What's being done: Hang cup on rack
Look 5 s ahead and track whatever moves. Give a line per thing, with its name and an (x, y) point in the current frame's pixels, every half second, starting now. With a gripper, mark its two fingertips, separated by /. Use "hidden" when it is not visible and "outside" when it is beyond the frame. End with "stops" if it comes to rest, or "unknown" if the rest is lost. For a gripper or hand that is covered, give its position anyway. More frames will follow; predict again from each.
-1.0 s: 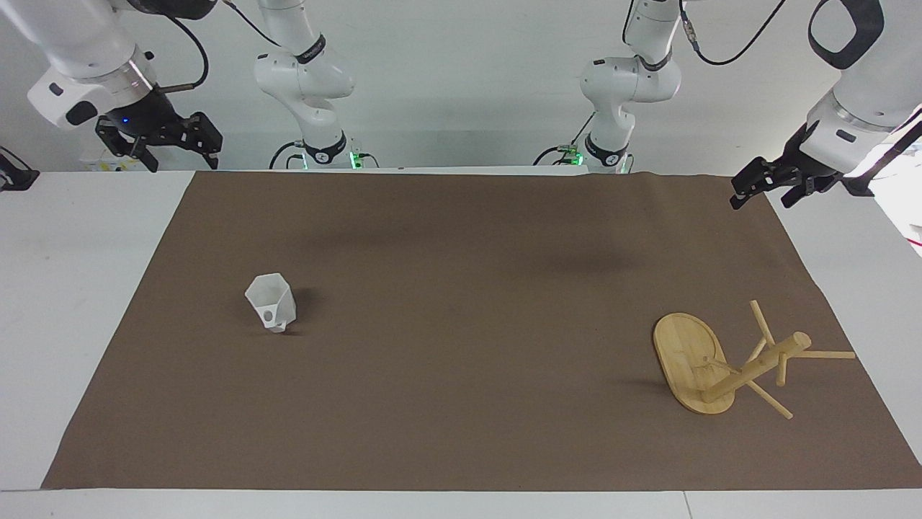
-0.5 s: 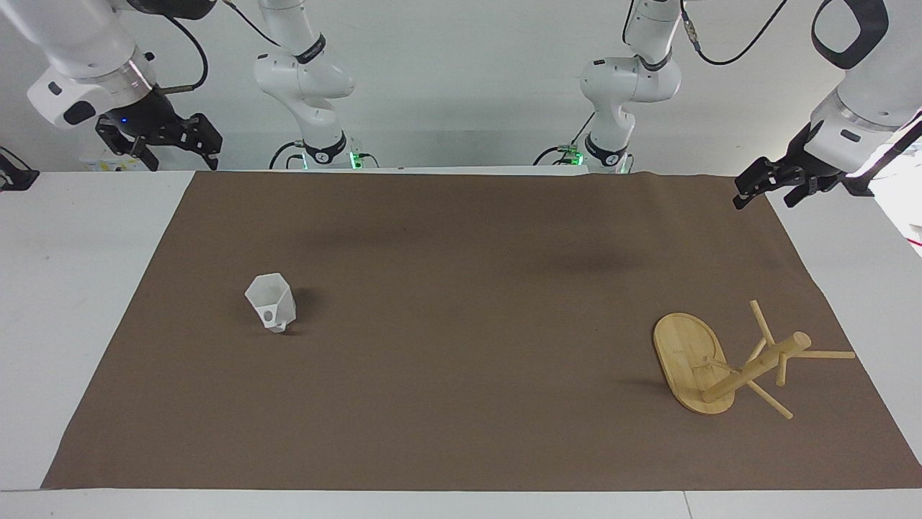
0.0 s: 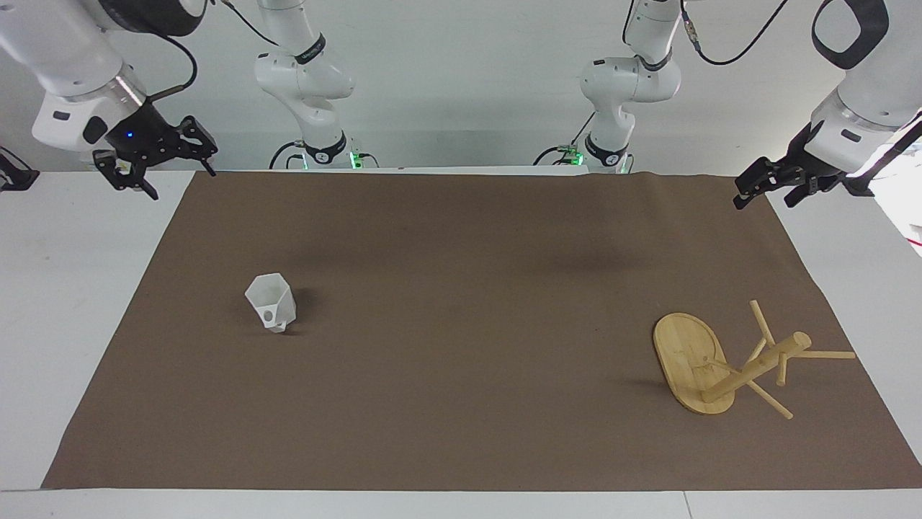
white faceted cup: (271, 301) (271, 301) (271, 301) (273, 302) (277, 302) (282, 300) (310, 301) (409, 299) (511, 277) stops
robot's left gripper: (742, 204)/(789, 201) (742, 204)/(789, 201) (742, 204)/(789, 201) (742, 204)/(789, 201) (742, 204)/(789, 201) (742, 204)/(789, 201) (742, 204)/(789, 201) (716, 214)/(762, 208) (561, 239)/(603, 228) (532, 261)/(574, 250) (516, 267)/(557, 257)
robot's right gripper: (157, 196)/(210, 174) (168, 293)/(192, 250) (227, 325)/(236, 286) (251, 329)/(258, 291) (276, 331)/(281, 294) (290, 321)/(293, 286) (314, 321)/(315, 292) (434, 323)/(435, 288) (518, 299)/(521, 265) (512, 303)/(515, 269) (512, 303)/(515, 269)

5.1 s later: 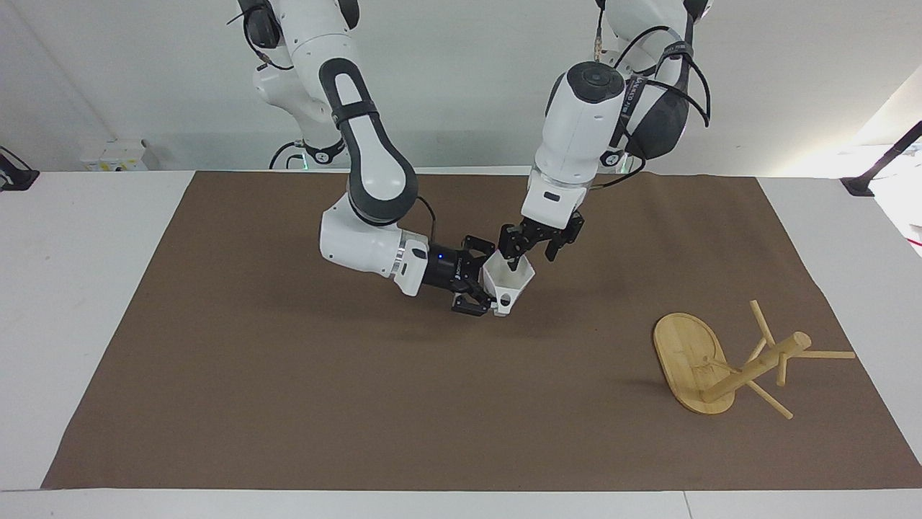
white faceted cup: (507, 281) (507, 281) (507, 281) (517, 285) (577, 300) (635, 321) (655, 340) (672, 352) (687, 357) (699, 363) (708, 372)
robot's left gripper: (514, 268)/(550, 258) (524, 270)/(526, 269) (523, 270)/(526, 270) (526, 271)/(528, 270) (590, 284)/(592, 283) (658, 302)/(659, 302) (665, 321)/(666, 321) (681, 335)/(682, 334) (688, 335)/(689, 334) (701, 335)/(705, 326) (692, 302)/(705, 284)
robot's right gripper: (512, 303)/(515, 269) (512, 304)/(515, 269) (508, 306)/(512, 266) (436, 294)/(442, 253) (270, 295)/(281, 256) (180, 275)/(210, 236) (159, 182)/(212, 159) (174, 173)/(227, 170) stops

